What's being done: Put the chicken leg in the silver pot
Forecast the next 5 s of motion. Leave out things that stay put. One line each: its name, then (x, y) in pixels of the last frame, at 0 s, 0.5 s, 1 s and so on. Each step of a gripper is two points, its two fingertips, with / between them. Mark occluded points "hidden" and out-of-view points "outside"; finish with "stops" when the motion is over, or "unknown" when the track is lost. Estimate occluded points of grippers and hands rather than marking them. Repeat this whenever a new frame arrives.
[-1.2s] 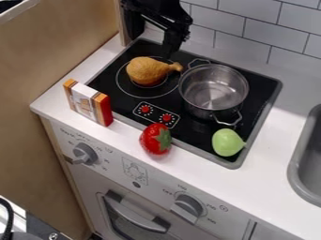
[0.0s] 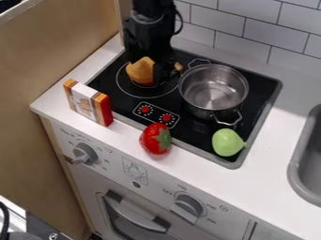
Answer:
toy chicken leg: (149, 70) (149, 69) (148, 68) (148, 67) (147, 66) (148, 69) (150, 72) (157, 66) (170, 57) (183, 48) (191, 48)
black robot gripper: (132, 63)/(159, 86) (136, 59)/(154, 79) (140, 54)/(149, 72) (140, 54)/(154, 73) (140, 54)/(158, 74) (141, 58)/(162, 81) (143, 62)/(165, 87) (149, 57)/(173, 82) (159, 50)/(185, 74) (168, 43)/(198, 66) (176, 41)/(208, 64)

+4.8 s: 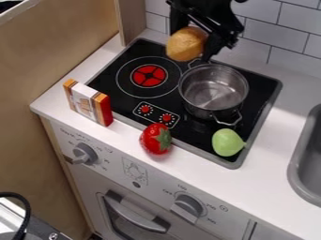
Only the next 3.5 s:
toy chicken leg: (190, 43) (192, 57) (202, 72) (220, 85) stops
black robot gripper: (174, 38)/(205, 61) (180, 45)/(211, 69) (183, 48)/(216, 72) (184, 49)/(220, 72) (194, 66)/(237, 85) (203, 82)/(250, 98) (219, 93)/(268, 109) (217, 97)/(268, 113)

